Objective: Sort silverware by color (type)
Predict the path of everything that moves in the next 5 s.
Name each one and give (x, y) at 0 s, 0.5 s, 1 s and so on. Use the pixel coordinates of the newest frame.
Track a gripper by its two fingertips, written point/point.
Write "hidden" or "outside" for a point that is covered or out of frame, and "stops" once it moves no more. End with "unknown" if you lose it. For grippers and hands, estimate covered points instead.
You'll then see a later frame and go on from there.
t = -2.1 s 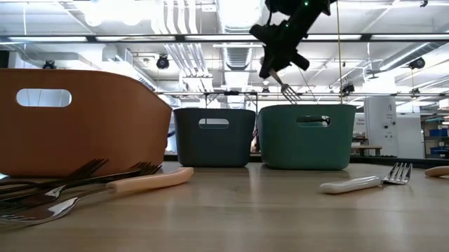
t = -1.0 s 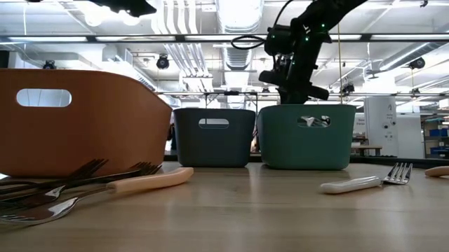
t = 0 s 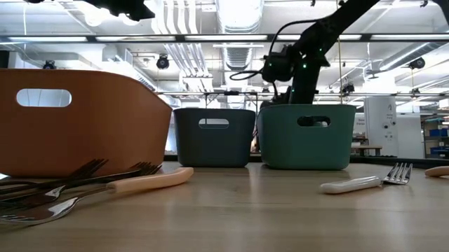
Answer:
robot's left gripper: (145, 11)/(153, 15) (145, 12)/(153, 16) (145, 12)/(153, 16) (145, 12)/(153, 16) (145, 14)/(153, 18) (157, 25)/(163, 21) outside outside (275, 37)/(287, 29) (312, 110)/(329, 112) (331, 133)/(364, 136)
robot's right gripper: (290, 144)/(292, 144) (290, 150)/(292, 150) (289, 150)/(291, 150) (288, 150)/(294, 150) (285, 146)/(294, 147) (272, 103)/(280, 106) (275, 38)/(279, 46) (315, 2)/(312, 15) outside outside outside

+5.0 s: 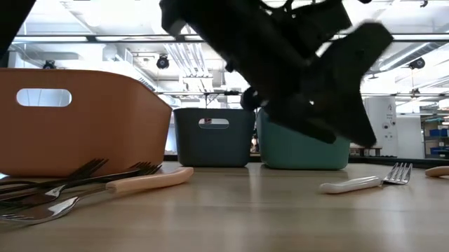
white-handled fork: (369, 181) (369, 181) (368, 181) (367, 180) (344, 148) (285, 97) (228, 60) (209, 60) (207, 75) (204, 89) (203, 104)
robot's left gripper: (331, 133)/(364, 136) (349, 163)/(386, 170) (349, 175)/(373, 180) (350, 179)/(355, 180) (335, 148)/(339, 148) (284, 88)/(287, 88) (219, 49)/(220, 49) (204, 63)/(206, 62) (206, 87)/(208, 87) (202, 91)/(204, 91) (200, 101)/(202, 102)
robot's right gripper: outside outside/(348, 7) outside/(350, 13) outside/(348, 11) outside outside outside outside (268, 21)/(270, 27) (269, 33)/(272, 37) (272, 37)/(275, 40)

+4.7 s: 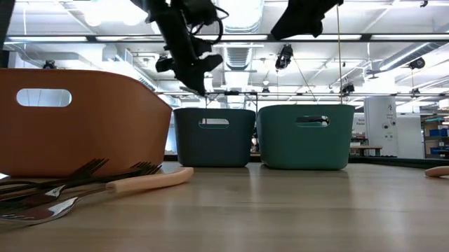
white-handled fork: (203, 94) (204, 110) hidden hidden hidden hidden hidden hidden hidden hidden hidden
robot's left gripper: (199, 93)/(200, 94) (201, 104)/(202, 104) (205, 119)/(207, 120) (209, 130)/(211, 131) (207, 129)/(213, 131) (212, 83)/(218, 85) (202, 48)/(205, 46) (162, 17)/(159, 9) (141, 1)/outside stops
robot's right gripper: (271, 35)/(273, 38) (273, 38)/(276, 42) (276, 41)/(278, 44) (277, 42)/(279, 45) (277, 42)/(279, 45) (281, 46)/(284, 51) (282, 53)/(285, 60) (261, 45)/(265, 55) (279, 49)/(284, 61) (347, 71)/(351, 78) (428, 97)/(429, 99)

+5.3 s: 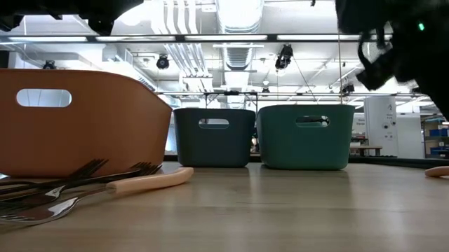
pink-handled fork: (442, 172) (440, 172) (438, 172) (436, 172) (432, 166) (423, 134) hidden hidden hidden hidden hidden
robot's right gripper: outside outside outside outside outside (437, 141)/(440, 142) (325, 51)/(326, 57) outside outside outside outside

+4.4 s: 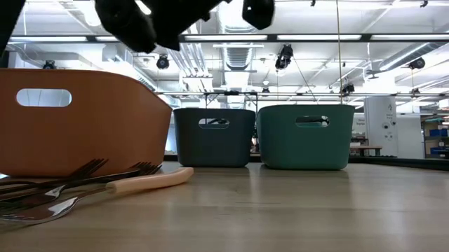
pink-handled fork: hidden hidden hidden hidden (298, 2) (278, 5) (237, 11) (233, 17) (245, 18) (266, 28) (279, 62)
robot's left gripper: outside outside outside outside outside outside outside outside outside (221, 6)/outside outside
robot's right gripper: outside outside outside outside outside outside outside outside outside outside (263, 53)/(264, 54)

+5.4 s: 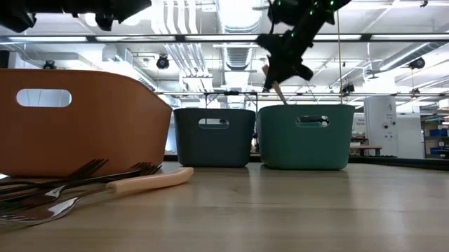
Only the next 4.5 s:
pink-handled fork: (281, 96) (289, 111) hidden hidden hidden hidden hidden hidden hidden hidden
robot's left gripper: (150, 2)/outside (146, 7)/outside (146, 8)/(150, 0) (146, 8)/(150, 0) (146, 8)/(150, 1) (151, 15)/(154, 5) (172, 5)/outside outside outside outside
robot's right gripper: (266, 87)/(267, 87) (275, 108)/(277, 108) (275, 127)/(277, 128) (276, 128)/(280, 129) (275, 125)/(281, 125) (265, 86)/(268, 87) (266, 41)/(269, 43) (277, 11)/(278, 14) (272, 3)/(273, 6) outside/(275, 3)

